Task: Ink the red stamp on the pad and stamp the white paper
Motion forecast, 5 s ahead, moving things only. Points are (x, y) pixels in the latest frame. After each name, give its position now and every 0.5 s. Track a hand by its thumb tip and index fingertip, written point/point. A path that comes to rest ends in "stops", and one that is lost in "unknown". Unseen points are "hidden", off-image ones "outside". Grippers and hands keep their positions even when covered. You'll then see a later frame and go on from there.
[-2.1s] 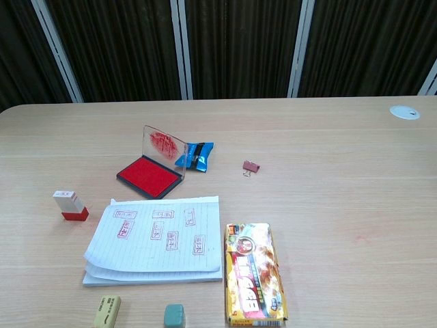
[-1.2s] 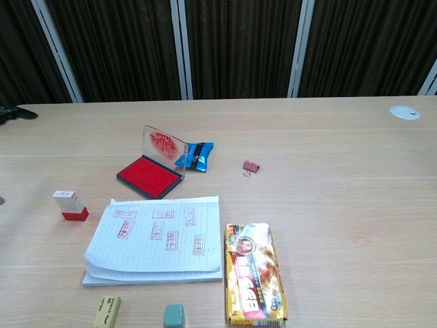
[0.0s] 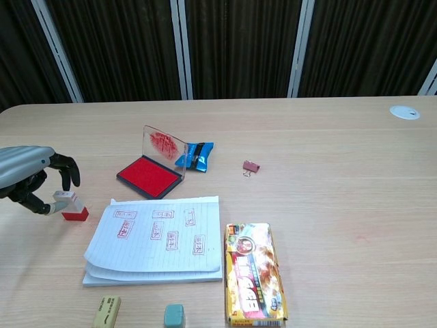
white and red stamp: (71, 206) (71, 206) (71, 206) (83, 179) (110, 152) (131, 158) (144, 163) (146, 166) stops
silver and black robot hand: (66, 204)/(66, 190) (68, 204)/(66, 192) (69, 202)/(65, 195) (82, 174)/(77, 167) (109, 146)/(105, 140) (132, 152)/(128, 146) (146, 157)/(140, 151) (148, 161)/(143, 155) (149, 166)/(143, 159) (149, 167)/(143, 160) (148, 163)/(142, 157)

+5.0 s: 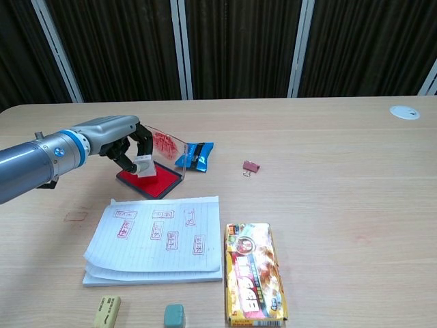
white and red stamp: (145, 169) (149, 176) (141, 207) (132, 231) (142, 236) (150, 248) (151, 250) (150, 251) (149, 242) (140, 188) (89, 175)
silver and black robot hand: (147, 165)/(141, 158) (148, 172)/(145, 163) (139, 204)/(139, 192) (130, 229)/(131, 216) (141, 234)/(142, 222) (150, 247)/(150, 234) (151, 252)/(151, 238) (149, 254)/(149, 239) (148, 244)/(148, 228) (139, 190)/(139, 174) (90, 175)/(87, 162)

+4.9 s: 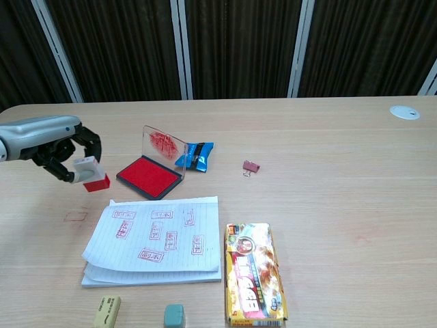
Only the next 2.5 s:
white and red stamp: (92, 174) (76, 181) (80, 187) stops
silver and black robot hand: (92, 174)/(89, 161) (78, 180)/(72, 169) (78, 185)/(76, 174) (78, 189)/(79, 176) (62, 182)/(81, 148) outside

